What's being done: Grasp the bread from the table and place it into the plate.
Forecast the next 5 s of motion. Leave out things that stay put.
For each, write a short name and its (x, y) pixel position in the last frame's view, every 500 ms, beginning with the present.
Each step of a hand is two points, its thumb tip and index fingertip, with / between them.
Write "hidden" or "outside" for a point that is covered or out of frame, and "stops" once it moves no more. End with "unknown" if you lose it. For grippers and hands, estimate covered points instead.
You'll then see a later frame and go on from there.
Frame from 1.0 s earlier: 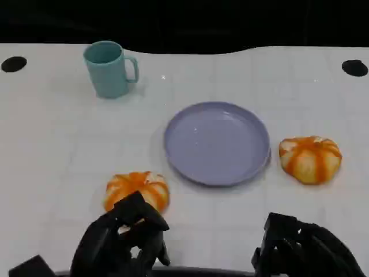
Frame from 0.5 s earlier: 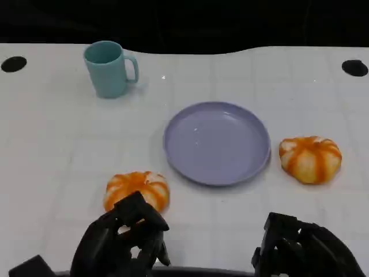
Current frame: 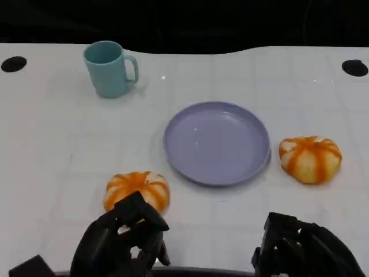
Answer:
orange-striped bread bun: (137, 199) (137, 199) (137, 199) (137, 199) (137, 199) (137, 199) (138, 198) (139, 195) (138, 187) (137, 167) (159, 134)
left robot hand: (168, 264)/(167, 228) (171, 243)/(177, 210) (164, 233)/(170, 173) (154, 223)/(165, 153) (150, 220)/(161, 159) (147, 218)/(156, 170) (145, 216)/(155, 176) (148, 214)/(155, 176) (150, 206)/(152, 168) (148, 185)/(149, 147) (170, 154)/(172, 113)

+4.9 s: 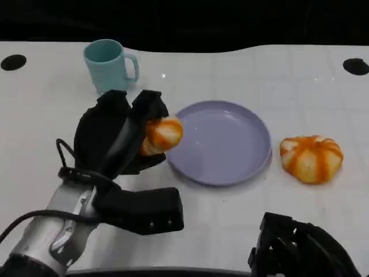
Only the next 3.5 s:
orange-striped bread bun: (153, 137) (183, 123) (195, 129) (201, 140) (199, 149) stops
left robot hand: (164, 157)/(165, 116) (191, 143)/(198, 103) (200, 148)/(213, 105) (208, 151)/(225, 99) (213, 154)/(227, 90) (209, 165)/(216, 113) (195, 191)/(191, 163) (184, 214)/(171, 197)

